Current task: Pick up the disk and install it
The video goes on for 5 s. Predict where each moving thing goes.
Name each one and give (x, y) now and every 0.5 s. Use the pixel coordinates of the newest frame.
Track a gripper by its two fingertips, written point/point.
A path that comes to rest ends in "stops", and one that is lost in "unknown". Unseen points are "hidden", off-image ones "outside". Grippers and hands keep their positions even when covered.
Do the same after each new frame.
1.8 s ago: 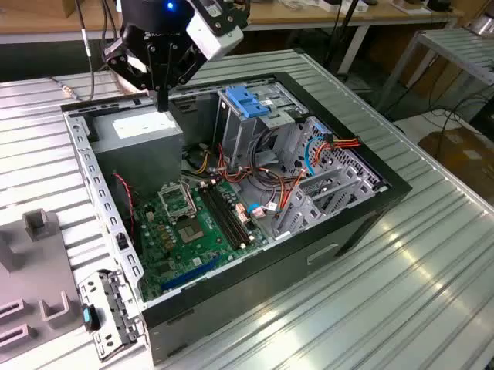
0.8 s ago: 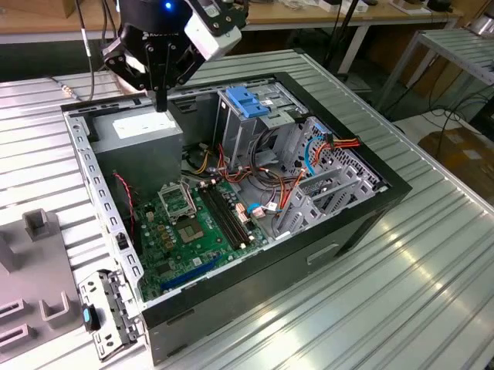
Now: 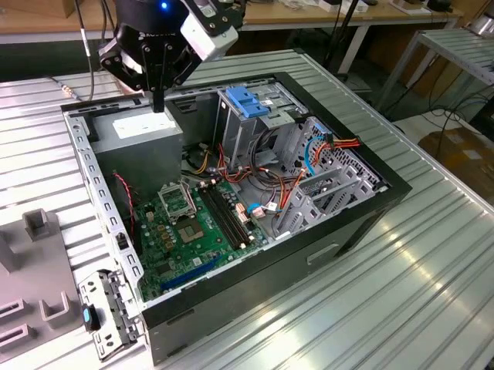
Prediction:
gripper: (161, 112)/(160, 112) (160, 112)/(159, 112) (158, 112)/(158, 112) (157, 113)/(157, 113) (156, 113)/(156, 113) (155, 113)/(155, 113) (154, 113)/(154, 113) (154, 113)/(153, 113) stops

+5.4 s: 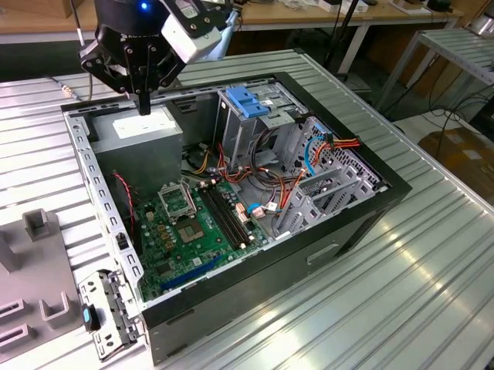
gripper: (147, 115)/(147, 115) (144, 115)/(144, 115) (142, 116)/(142, 116) (141, 116)/(141, 116) (140, 116)/(140, 116) (139, 116)/(139, 116) (138, 117)/(137, 117) (137, 117)/(136, 117) (135, 117)/(135, 117) stops

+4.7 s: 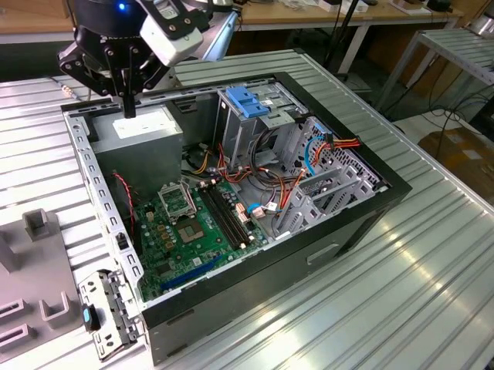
gripper: (133, 118)/(133, 118) (132, 118)/(131, 118) (130, 118)/(130, 118) (130, 118)/(129, 119) (128, 119)/(128, 119) (127, 119)/(127, 119) (126, 119)/(126, 119) (125, 119)/(125, 119) (124, 120)/(123, 120) stops

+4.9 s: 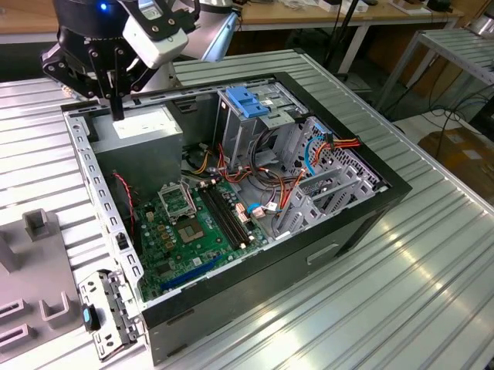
gripper: (122, 120)/(121, 120) (120, 120)/(120, 120) (119, 121)/(119, 121) (118, 121)/(117, 121) (117, 121)/(116, 121) (116, 121)/(115, 121) (115, 122)/(114, 122) stops

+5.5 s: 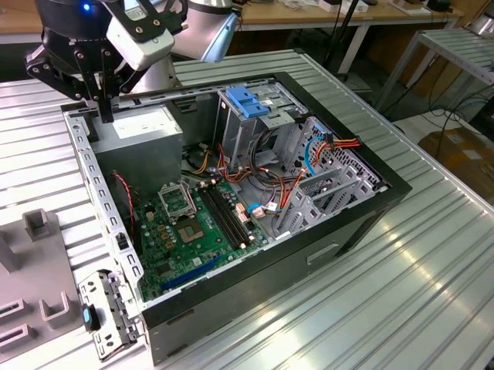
gripper: (111, 122)/(110, 122) (110, 123)/(109, 123) (109, 123)/(109, 123) (108, 123)/(108, 123) (107, 123)/(107, 123) (107, 123)/(106, 123) (106, 123)/(106, 123) (105, 124)/(105, 124) (104, 124)/(104, 124) (102, 124)/(101, 125) (98, 125)/(98, 125)

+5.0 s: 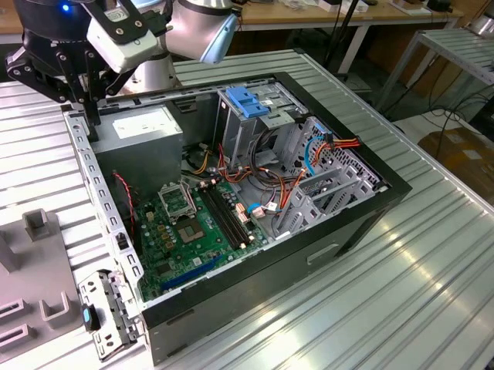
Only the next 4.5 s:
gripper: (98, 125)/(98, 125) (96, 126)/(96, 126) (94, 126)/(93, 126) (92, 127)/(91, 127) (90, 127)/(90, 127) (88, 127)/(88, 127) (87, 128)/(87, 128) (86, 128)/(85, 128) stops

